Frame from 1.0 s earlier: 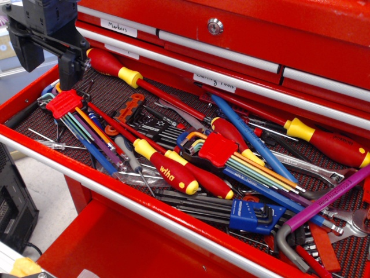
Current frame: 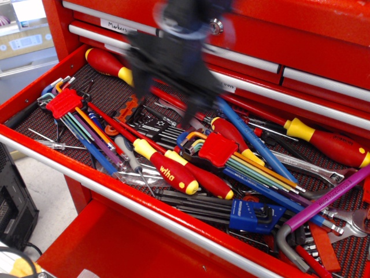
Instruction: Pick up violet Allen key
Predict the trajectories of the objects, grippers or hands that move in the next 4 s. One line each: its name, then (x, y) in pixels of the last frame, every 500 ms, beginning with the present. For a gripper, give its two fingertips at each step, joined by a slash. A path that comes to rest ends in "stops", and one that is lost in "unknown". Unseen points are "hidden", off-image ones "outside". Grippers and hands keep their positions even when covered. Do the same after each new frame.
violet Allen key: (325, 202) (325, 202) (325, 202) (325, 202) (325, 202) (325, 202) (324, 188) (322, 170) (312, 131)
black robot gripper: (139, 100)/(183, 127) (264, 148)/(305, 188) (332, 162)/(369, 202) (335, 158)/(369, 196) (328, 172)/(364, 203) (321, 185)/(348, 212) (312, 181)/(335, 202) (303, 171)/(322, 188) (290, 135)/(308, 150)

